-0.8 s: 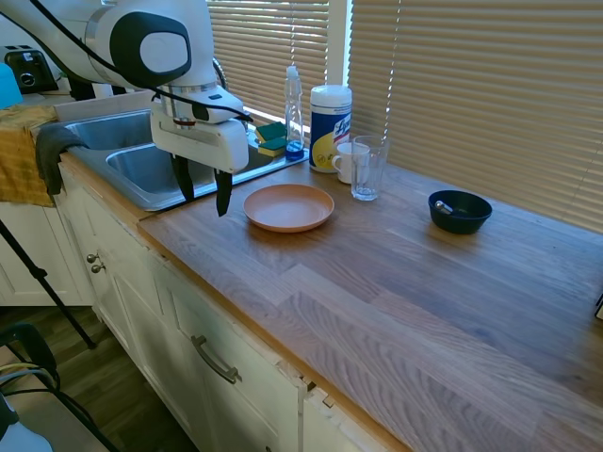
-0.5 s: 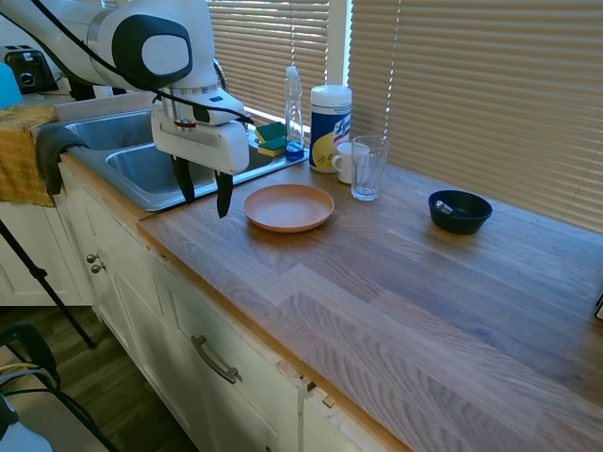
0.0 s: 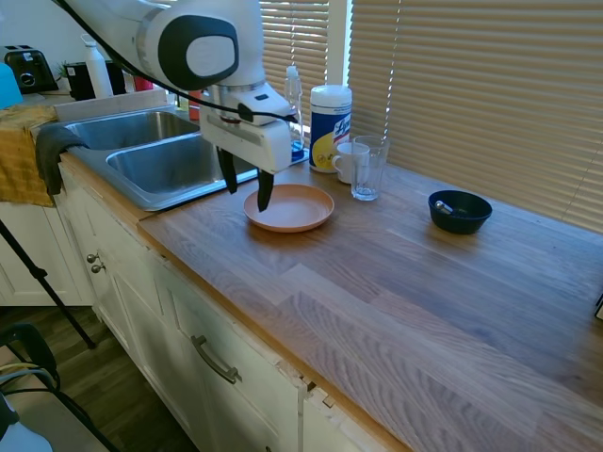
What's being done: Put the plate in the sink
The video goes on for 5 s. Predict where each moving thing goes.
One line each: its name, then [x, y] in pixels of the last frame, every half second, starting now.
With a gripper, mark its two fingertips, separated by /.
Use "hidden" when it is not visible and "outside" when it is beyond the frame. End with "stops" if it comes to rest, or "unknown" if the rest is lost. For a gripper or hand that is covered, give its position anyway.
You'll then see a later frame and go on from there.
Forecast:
orange plate: [288, 208] [288, 208] [288, 208] [288, 208] [284, 206] [278, 204] [274, 204] [256, 185] [223, 150] [188, 154] [180, 174]
gripper: [263, 207]/[235, 191] [318, 216]/[291, 195] [326, 225]/[299, 201] [319, 226]/[293, 201] [316, 223]/[295, 203] [308, 218]/[299, 209] [304, 218]/[304, 218] [301, 201]/[301, 201] [261, 151]/[261, 151] [217, 143]/[217, 143] [202, 163]/[202, 163]

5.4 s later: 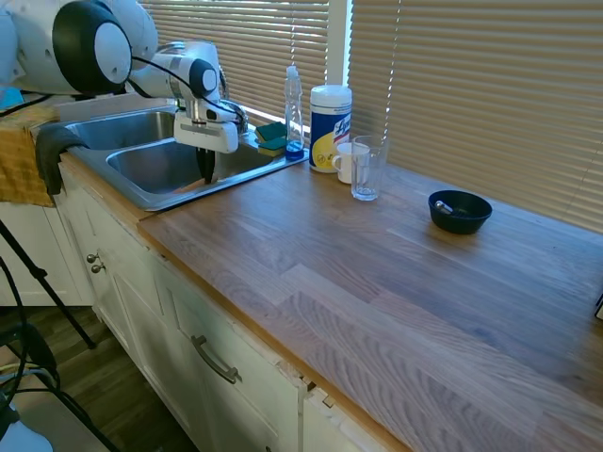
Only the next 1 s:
gripper: [208, 179]/[208, 179] [213, 175]/[207, 173] [218, 162]/[206, 158]

